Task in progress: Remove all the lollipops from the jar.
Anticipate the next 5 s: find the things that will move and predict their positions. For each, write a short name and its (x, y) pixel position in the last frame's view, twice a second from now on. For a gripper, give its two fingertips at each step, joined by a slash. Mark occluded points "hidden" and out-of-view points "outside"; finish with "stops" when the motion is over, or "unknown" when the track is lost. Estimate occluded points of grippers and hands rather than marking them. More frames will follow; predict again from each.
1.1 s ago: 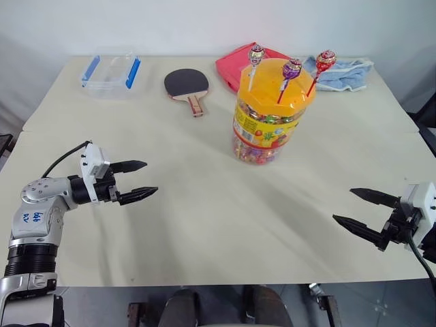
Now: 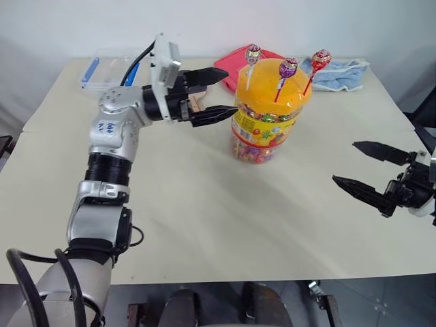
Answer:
silver lollipop with white stick: (251, 65) (255, 64) (254, 53) (228, 36) (134, 146) (114, 184) (116, 182) hidden (116, 182) (116, 182) hidden
purple lollipop: (286, 76) (290, 76) (289, 76) (286, 75) (287, 75) (290, 75) (294, 76) (295, 76) (298, 76) (273, 55) (205, 44)
red lollipop: (318, 68) (323, 68) (322, 68) (320, 67) (321, 67) (323, 68) (328, 69) (329, 69) (330, 69) (328, 69) (325, 68)
left gripper: (229, 74)/(238, 109) (250, 69)/(262, 93) (263, 50)/(267, 56) (239, 28)/(242, 30) (139, 146)/(140, 149) (127, 163)/(131, 170) (184, 97)/(199, 124) (276, 75)/(284, 112) (297, 77)/(303, 100) (279, 59)/(281, 63) (213, 42)/(215, 46)
right gripper: (352, 144)/(332, 177) (363, 128)/(338, 160) (372, 126)/(343, 158) (376, 116)/(347, 149) (363, 116)/(338, 149) (349, 115)/(328, 148) (358, 121)/(336, 153) (370, 125)/(344, 157) (379, 130)/(348, 162) (381, 128)/(350, 160) (376, 121)/(348, 155)

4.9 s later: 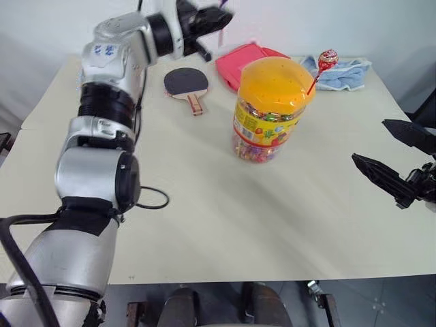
silver lollipop with white stick: hidden (113, 184) (113, 184) (110, 185) (107, 185) (107, 185) (104, 186) (104, 187) stops
purple lollipop: (223, 15) (136, 159) (136, 184) (131, 188) (126, 189) (126, 189) (123, 190) (123, 190) stops
red lollipop: (324, 68) (326, 69) (324, 68) (321, 67) (317, 66) (317, 66) (315, 58) (340, 18) (363, 150) (343, 174) (333, 178)
left gripper: (231, 12)/(233, 16) (140, 161)/(142, 164) (139, 187)/(140, 190) (153, 151)/(161, 165) (169, 106)/(183, 134) (180, 103)/(185, 142) (183, 96)/(189, 137) (185, 99)/(192, 138) (170, 119)/(177, 151) (160, 140)/(168, 166) (149, 149)/(158, 174)
right gripper: (381, 122)/(352, 155) (356, 118)/(334, 151) (349, 119)/(328, 151) (356, 102)/(332, 131) (364, 82)/(337, 106) (319, 74)/(296, 95) (304, 62)/(296, 69) (328, 20)/(324, 25) (356, 153)/(354, 155) (340, 176)/(336, 179) (349, 148)/(326, 162)

